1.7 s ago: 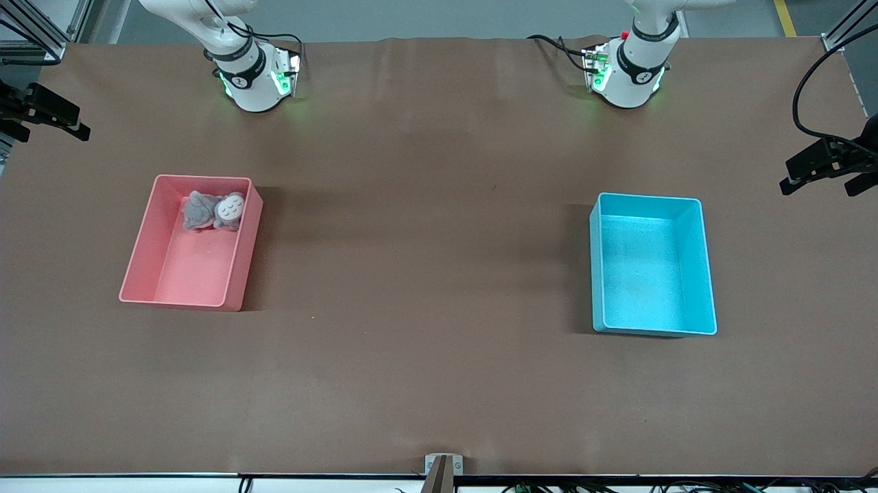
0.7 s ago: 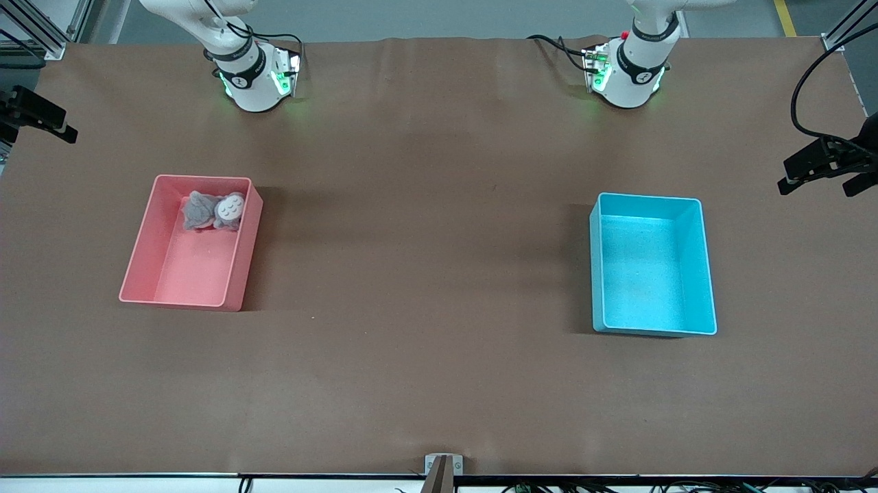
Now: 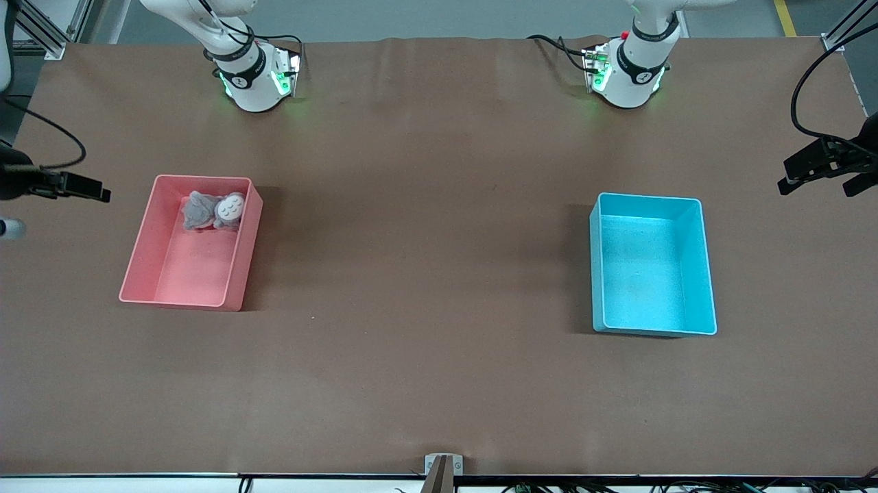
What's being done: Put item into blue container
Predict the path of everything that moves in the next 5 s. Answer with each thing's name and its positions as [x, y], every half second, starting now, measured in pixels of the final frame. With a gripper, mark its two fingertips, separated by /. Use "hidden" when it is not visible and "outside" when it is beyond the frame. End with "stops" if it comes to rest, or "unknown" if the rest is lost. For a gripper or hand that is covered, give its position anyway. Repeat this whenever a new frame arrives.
robot's right gripper: [59, 194]/[108, 196] [110, 232]/[149, 239] [169, 216]/[203, 226] [190, 209]/[221, 220] [202, 207]/[231, 220] [204, 204]/[232, 218] [195, 206]/[225, 218] [179, 208]/[213, 218] [186, 206]/[218, 215] [192, 206]/[215, 212] [201, 206]/[206, 207]

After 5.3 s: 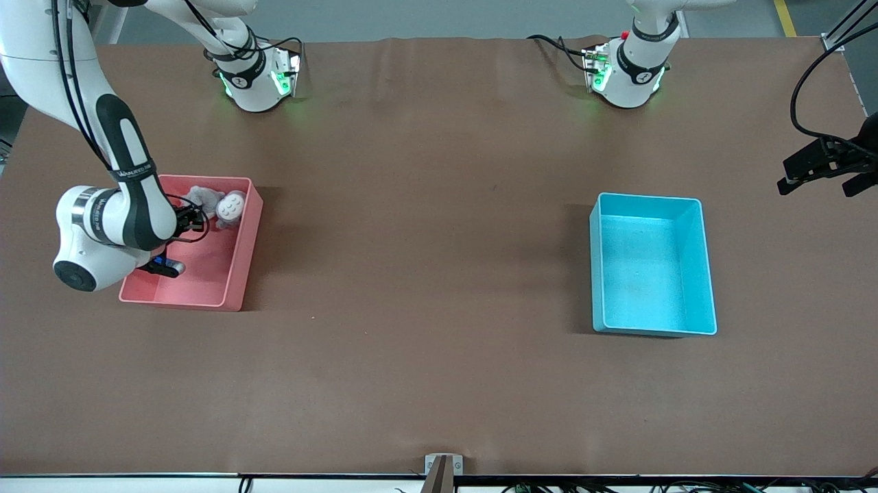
plain gray plush toy: [202, 203] [194, 207] [197, 227] [244, 228] [311, 230] [387, 236] [420, 246] [426, 255] [425, 261] stops
robot's left gripper: [783, 190]/[844, 191] [781, 190]/[842, 192] [760, 199]/[818, 202] [748, 206]/[804, 209] [732, 202]/[787, 206] [726, 199]/[781, 203] [724, 198]/[778, 203] [719, 196]/[773, 202] [708, 195]/[762, 201] [664, 192]/[716, 195] [535, 229]/[580, 222]
robot's right gripper: [196, 206]/[199, 207] [183, 211]/[186, 211] [184, 230]/[186, 231] [231, 231]/[233, 232] [305, 227]/[307, 228] [383, 232]/[385, 233] [424, 242]/[426, 243] [429, 247]/[435, 250] [416, 248]/[440, 259] [354, 246]/[391, 263] [238, 222]/[277, 235]

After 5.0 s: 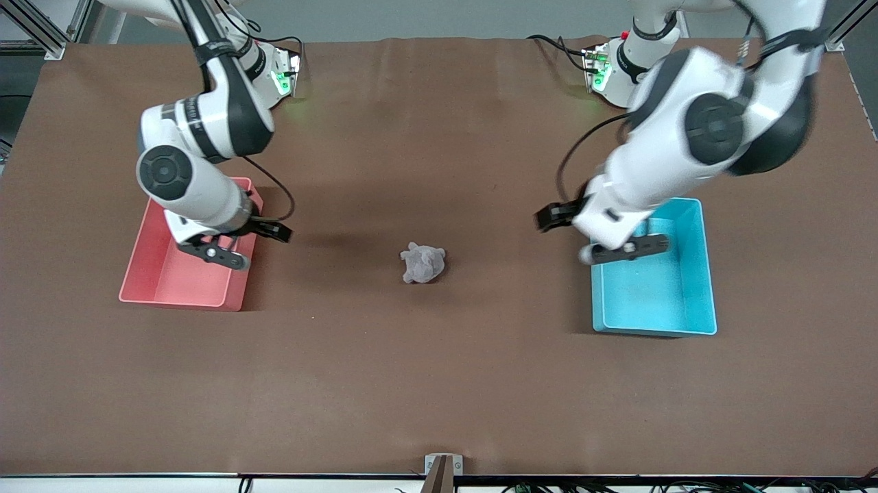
plain gray plush toy: [423, 263] [423, 263] [423, 263] [423, 265] [423, 265] [423, 267] [438, 275] [498, 268] [573, 254] [647, 240] [653, 242]
gray plush toy with white face: hidden [230, 210] [230, 210] [230, 209] [228, 207] [227, 207] [214, 216] [256, 226] [319, 236] [382, 246] [395, 249]
robot's left gripper: [546, 227]/[591, 220] [450, 241]/[490, 231] [422, 258]/[459, 247] [407, 266]/[442, 257] [410, 270]/[442, 262] [412, 268]/[431, 264] [428, 281]/[439, 279] [472, 248]/[481, 248] [569, 228]/[580, 229] [645, 233]/[655, 235] [656, 244]/[665, 246]
robot's right gripper: [246, 225]/[284, 238] [196, 207]/[232, 218] [192, 200]/[226, 210] [208, 200]/[239, 209] [212, 200]/[240, 209] [225, 204]/[231, 206] [210, 211]/[214, 212] [193, 224]/[199, 225] [292, 230]/[297, 232] [375, 232]/[381, 233] [409, 242]/[414, 243]

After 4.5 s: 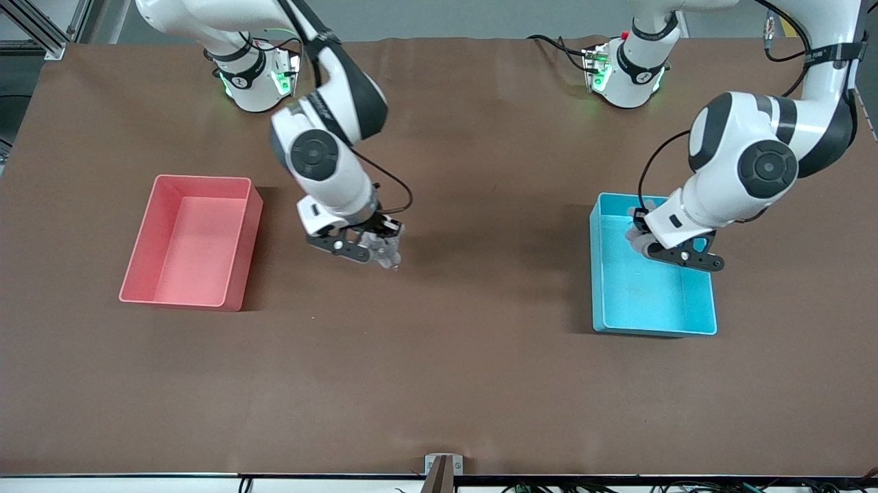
plain gray plush toy: [648, 240] [653, 242] [659, 245] [663, 248] [658, 253] stops
gray plush toy with white face: [383, 246] [395, 249] [408, 251] [417, 253] stops
robot's left gripper: [645, 233]/[655, 235] [656, 244]/[666, 246] [664, 250]/[673, 252] [658, 253]/[667, 255] [651, 252]/[668, 256] [650, 253]/[690, 263] [612, 245]/[655, 248] [485, 241]/[526, 232] [409, 249]/[446, 237] [388, 244]/[425, 240] [392, 247]/[427, 245]
robot's right gripper: [376, 232]/[381, 233] [409, 242]/[414, 243] [406, 240]/[426, 245] [379, 247]/[416, 257] [244, 242]/[286, 247] [129, 241]/[175, 248] [85, 239]/[131, 246] [81, 238]/[127, 246] [75, 238]/[121, 245] [86, 229]/[131, 235] [77, 233]/[124, 240]

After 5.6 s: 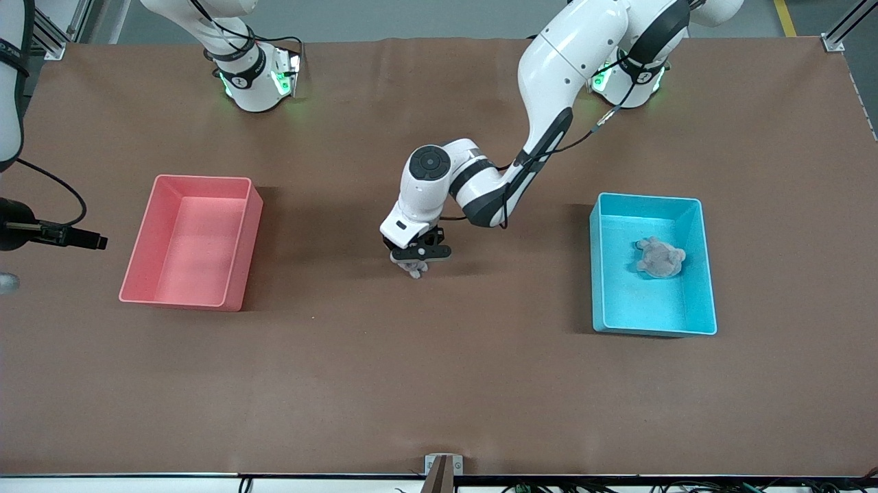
gray plush toy with white face: [412, 256] [428, 257] [498, 246] [596, 244] [641, 252] [637, 255] [634, 257] [621, 262] stops
robot's left gripper: [400, 253]/[417, 252] [417, 253]/[426, 253] [481, 236]/[491, 236] [586, 228]/[597, 229] [650, 243]/[661, 246] [634, 247]/[643, 250] [630, 249]/[651, 255] [658, 224]/[703, 232] [714, 197]/[767, 200] [753, 161]/[810, 161] [778, 159]/[837, 157]
robot's right gripper: [57, 235]/[104, 243] [39, 221]/[88, 229] [39, 217]/[87, 226] [47, 217]/[95, 225] [61, 217]/[110, 223] [57, 211]/[106, 217] [41, 195]/[92, 201] [33, 176]/[84, 185] [28, 169]/[80, 175] [18, 145]/[72, 150] [12, 128]/[68, 132]

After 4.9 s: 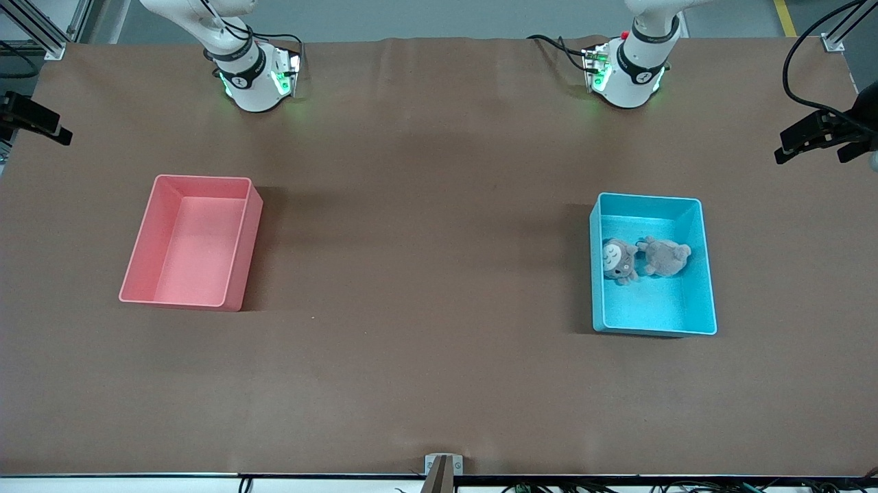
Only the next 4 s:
robot's left gripper: [779, 159]/[838, 157] [777, 160]/[836, 158] [778, 161]/[837, 160] [777, 167]/[838, 166] [762, 167]/[824, 168] [769, 167]/[831, 167] [773, 166]/[833, 166] [784, 167]/[844, 165] [784, 166]/[844, 165]
robot's right gripper: [14, 135]/[69, 139] [6, 115]/[64, 118] [4, 114]/[63, 113] outside/[59, 116] outside/[55, 119] outside/[50, 120] outside/[49, 123] stops

